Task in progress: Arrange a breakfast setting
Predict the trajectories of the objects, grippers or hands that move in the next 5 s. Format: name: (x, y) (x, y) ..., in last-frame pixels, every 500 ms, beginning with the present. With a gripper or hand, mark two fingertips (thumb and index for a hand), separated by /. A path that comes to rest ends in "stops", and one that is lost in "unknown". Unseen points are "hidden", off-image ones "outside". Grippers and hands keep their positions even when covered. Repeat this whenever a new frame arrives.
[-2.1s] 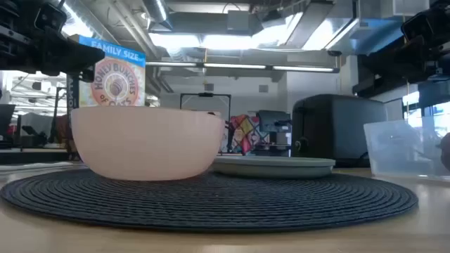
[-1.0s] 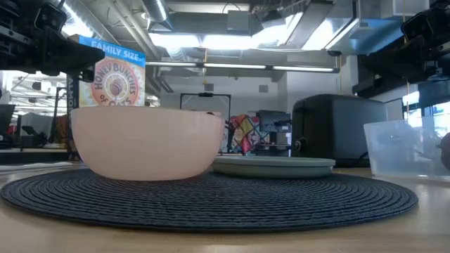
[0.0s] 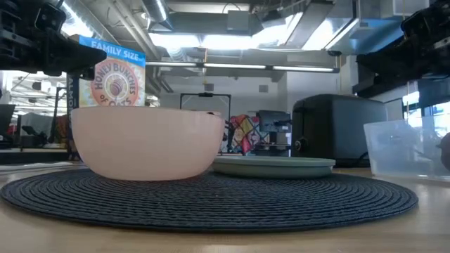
robot's left gripper: (105, 57)/(105, 57) (111, 53)/(111, 53) (114, 26)/(112, 24) (104, 49)/(103, 41) (65, 82)/(73, 76) (63, 80)/(76, 72) (58, 76)/(74, 71) (56, 78)/(76, 79) (58, 75)/(85, 79) (69, 75)/(95, 78) (65, 80)/(92, 86)
robot's right gripper: (360, 59)/(360, 59) (357, 59)/(357, 59) (347, 53)/(345, 61) (340, 67)/(348, 79) (340, 74)/(349, 84) (340, 75)/(350, 84) (340, 77)/(351, 85) stops

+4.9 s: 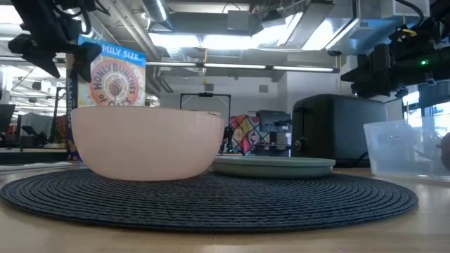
Honey Bunches of Oats cereal box: (108, 101) (116, 102) (123, 103) (131, 103) (135, 103) (134, 103) (134, 103) (135, 103) (134, 103) (136, 103) (160, 87)
robot's left gripper: (62, 77)/(90, 82) (77, 85)/(102, 90) (89, 89)/(112, 89) (73, 95)/(97, 94) (73, 81)/(97, 77) (52, 63)/(75, 55) (114, 31)/(122, 22) (125, 41)/(130, 42) (123, 55)/(126, 57) (124, 61)/(124, 61) (137, 42)/(137, 42)
robot's right gripper: (340, 79)/(350, 86) (340, 79)/(350, 86) (340, 76)/(349, 84) (340, 76)/(349, 84) (339, 73)/(348, 81) (339, 70)/(347, 79) (339, 69)/(347, 79) (339, 70)/(347, 80) (339, 70)/(347, 79) (339, 70)/(346, 78) (335, 30)/(335, 37)

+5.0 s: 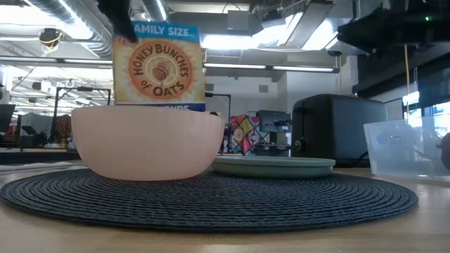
Honey Bunches of Oats cereal box: (160, 87) (183, 72) (200, 55) (215, 39) (227, 30) (235, 20) (253, 4) stops
robot's left gripper: (137, 42)/(137, 42) (152, 25)/(152, 25) (161, 6)/(161, 6) outside outside outside (176, 27)/(171, 16) (207, 28)/(207, 17) (205, 27)/(209, 15) (219, 34)/(219, 20) (220, 26)/(220, 19)
robot's right gripper: (335, 30)/(335, 37) (282, 48)/(290, 55) (244, 48)/(251, 60) (246, 47)/(249, 62) (247, 49)/(247, 56) (254, 35)/(252, 43) (267, 14)/(263, 22) (264, 21)/(261, 28) (263, 26)/(260, 32) (265, 22)/(261, 28) (265, 21)/(261, 28)

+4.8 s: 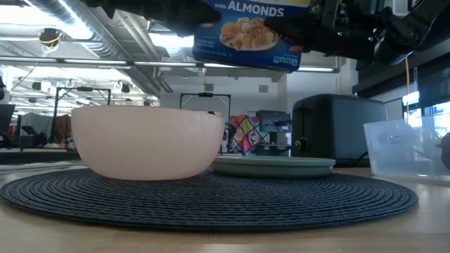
Honey Bunches of Oats cereal box: (251, 4) (250, 5) (191, 6) (168, 17) (144, 29) (129, 39) (117, 49) (118, 46) (123, 41) (125, 37) (125, 35)
pink bowl: (148, 142) (148, 142) (148, 142) (148, 142) (148, 142) (148, 142) (148, 142) (143, 141) (138, 140) stops
robot's left gripper: (220, 28)/(220, 17) (218, 27)/(218, 21) (160, 15)/(157, 12) (122, 25)/(113, 25) (107, 27)/(93, 31) (87, 35)/(69, 39) (91, 40)/(72, 44) (104, 42)/(86, 47) (113, 34)/(95, 41) (122, 2)/(105, 12) outside/(108, 10)
robot's right gripper: (265, 21)/(261, 28) (266, 16)/(262, 28) (282, 14)/(279, 32) (295, 14)/(294, 32) (294, 34)/(296, 51) (293, 38)/(299, 55) (294, 39)/(299, 56) (294, 44)/(300, 60) stops

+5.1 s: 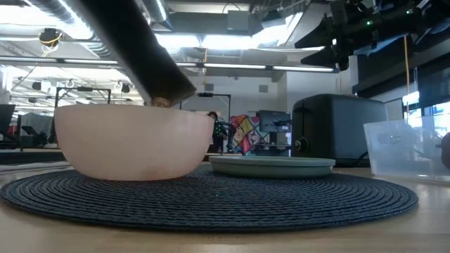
Honey Bunches of Oats cereal box: (125, 35) (104, 43) (113, 43) (122, 37) (126, 28) (115, 35) (106, 42) (104, 42) (110, 39) (116, 37) (117, 34)
robot's left gripper: outside/(108, 10) (125, 12)/(109, 22) (125, 10)/(109, 20) (116, 15)/(99, 24) (109, 13)/(92, 21) (111, 22)/(94, 31) (114, 22)/(98, 31) (116, 21)/(100, 30) (111, 20)/(94, 29) (103, 24)/(85, 32) (94, 23)/(76, 29)

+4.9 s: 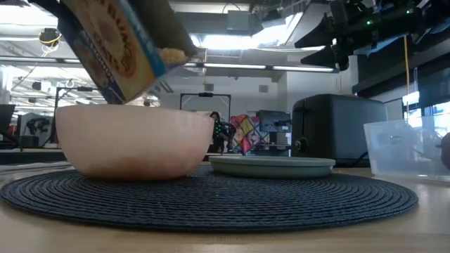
Honey Bunches of Oats cereal box: (118, 34) (114, 32) (110, 25) (128, 11) (141, 8) (128, 50) (118, 85) (120, 92) (122, 93) (125, 94) (121, 94)
human hand: outside outside outside outside (42, 118)/(49, 123) outside outside outside (251, 117)/(256, 123) (279, 119)/(285, 125) outside
robot's left gripper: (96, 23)/(78, 30) (87, 25)/(68, 29) (80, 20)/(62, 22) outside (119, 7)/(124, 3) (116, 73)/(126, 73) (94, 115)/(106, 116) (98, 121)/(109, 122) (98, 124)/(109, 125) (97, 121)/(116, 122) (96, 120)/(117, 123)
robot's right gripper: (294, 46)/(300, 61) (294, 44)/(300, 60) (294, 43)/(300, 59) (294, 41)/(299, 58) (294, 39)/(297, 57) (298, 53)/(300, 68) (300, 58)/(301, 72) (300, 59)/(302, 73) (302, 64)/(304, 77) stops

